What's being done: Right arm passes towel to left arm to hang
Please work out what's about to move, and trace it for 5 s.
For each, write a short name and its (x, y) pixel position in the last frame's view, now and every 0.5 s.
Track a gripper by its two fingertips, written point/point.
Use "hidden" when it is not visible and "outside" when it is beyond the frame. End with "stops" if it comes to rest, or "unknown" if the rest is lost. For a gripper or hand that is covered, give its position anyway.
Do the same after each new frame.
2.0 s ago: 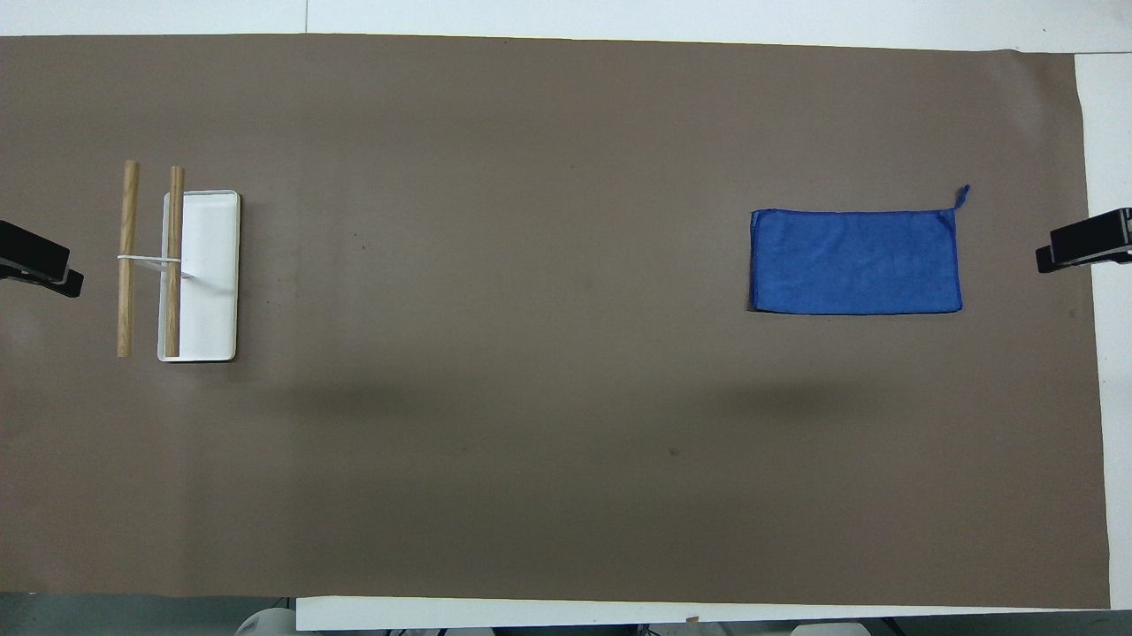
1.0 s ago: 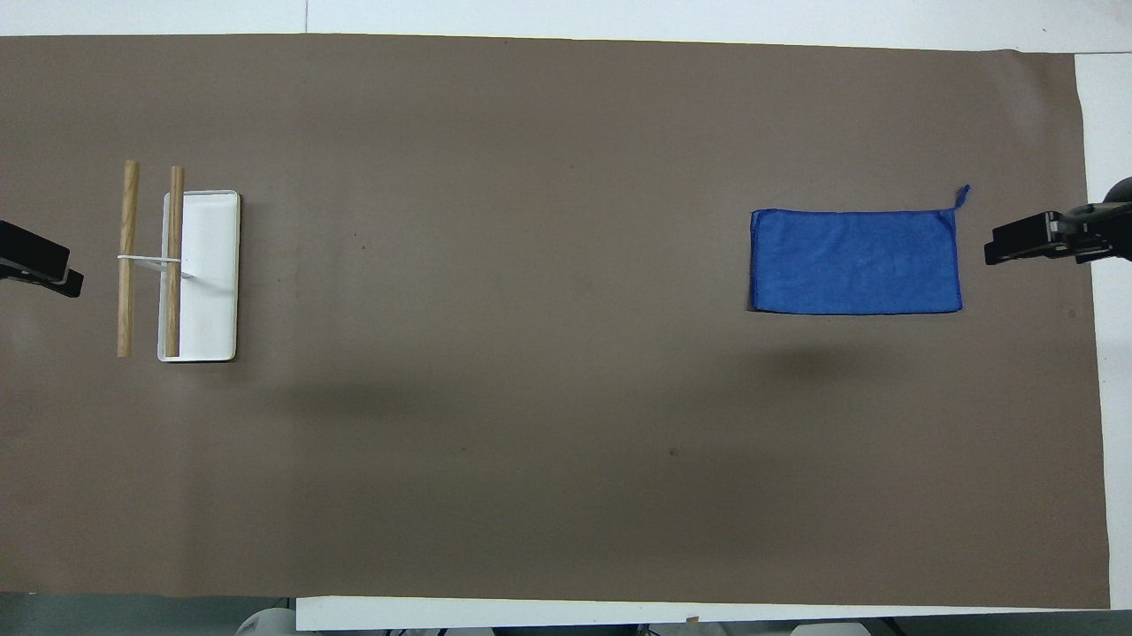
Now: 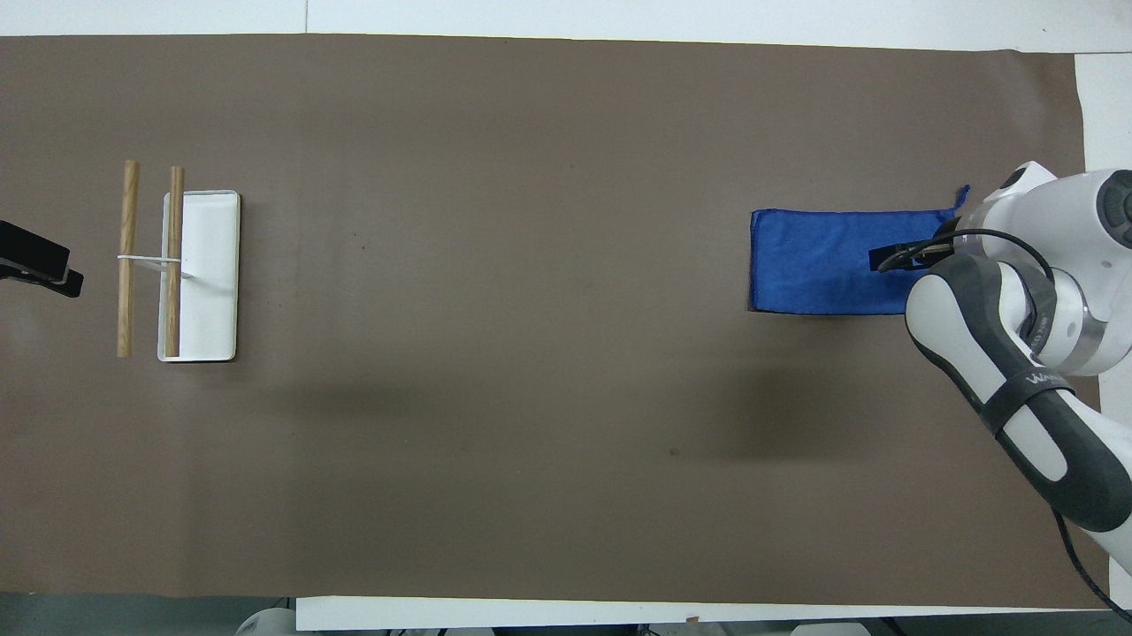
blue towel: (856, 261) (856, 262) (858, 263) (857, 265) (829, 267) (739, 276) (586, 297) (426, 288) (316, 276) (299, 276) (297, 277)
robot's left gripper: (67, 286)/outside (67, 286)/outside (67, 286)/outside (67, 286)/outside (67, 286)/outside (69, 272)/outside (165, 247)/(120, 322) (245, 264)/(236, 349) (262, 273)/(269, 355) (248, 256)/(262, 337) (245, 249)/(260, 328)
robot's right gripper: (935, 257)/(872, 263) (928, 264)/(869, 272) (911, 265)/(879, 271) (900, 266)/(890, 268) (873, 267)/(870, 267) (771, 257)/(767, 256) (599, 272)/(596, 269) (426, 249)/(423, 245) (325, 243)/(323, 237) (315, 243)/(314, 238) (313, 244)/(311, 239)

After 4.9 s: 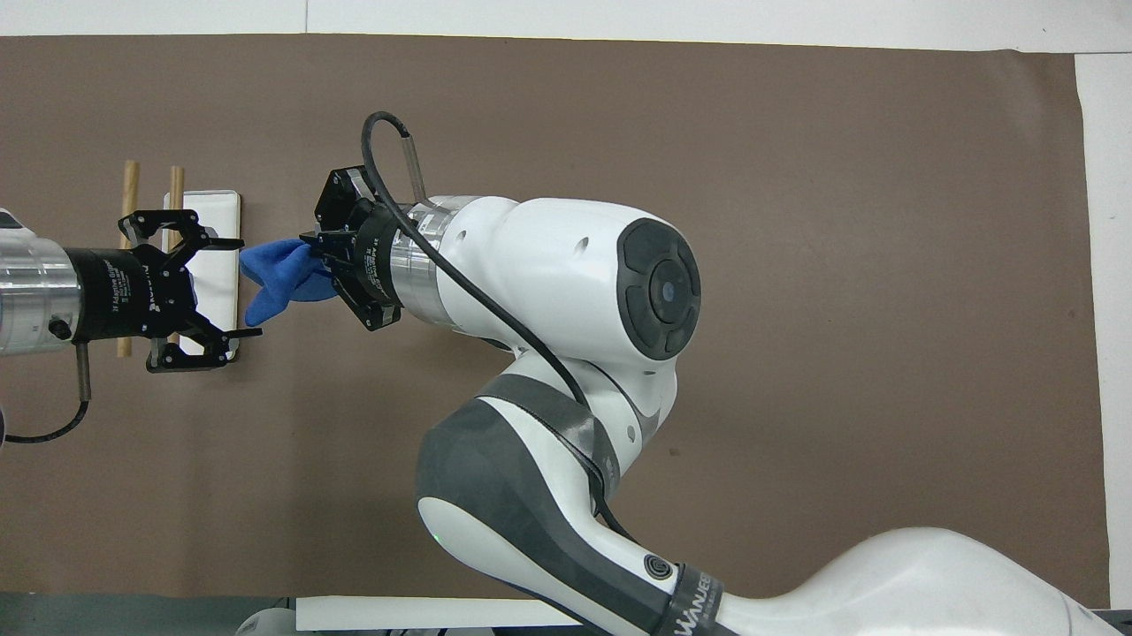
blue towel: (297, 277) (294, 277) (280, 277) (276, 277) (280, 278) (312, 281) (330, 257) (255, 237) (229, 249) (180, 251) (158, 241)
robot's left gripper: (233, 247)/(250, 327) (270, 254)/(277, 330) (287, 272)/(288, 298) (281, 264)/(282, 266) (281, 257)/(281, 259) (279, 253)/(279, 254) (258, 209)/(258, 211) (222, 196)/(221, 197) (181, 196)/(181, 198) (113, 203)/(112, 204) (77, 186)/(77, 187)
robot's right gripper: (313, 244)/(311, 239) (312, 243)/(311, 238) (296, 242)/(294, 237) (291, 243)/(290, 238) (292, 243)/(290, 236) (310, 273)/(286, 206) (413, 262)/(352, 195) (613, 232)/(538, 204) (869, 229)/(785, 212) (1042, 225)/(944, 222) (1108, 231)/(1009, 234)

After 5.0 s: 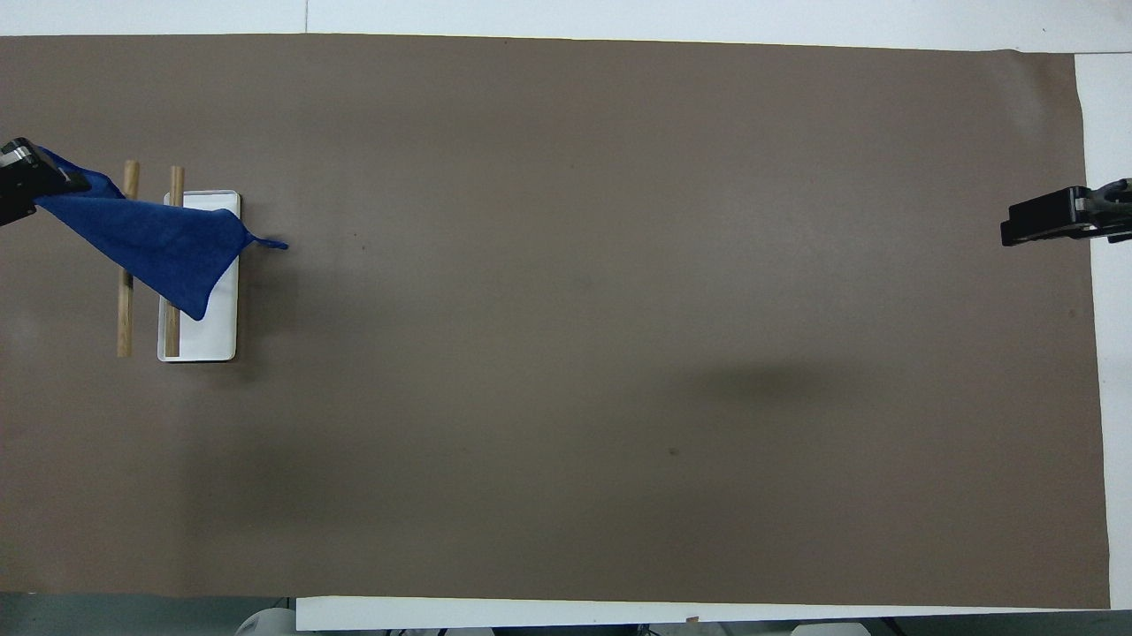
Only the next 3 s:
robot's left gripper: (76, 183)/(75, 184) (70, 152)/(68, 152) (67, 155)/(65, 155) (53, 193)/(51, 192) (57, 237)/(55, 236) (63, 255)/(41, 250) (66, 251)/(4, 256)

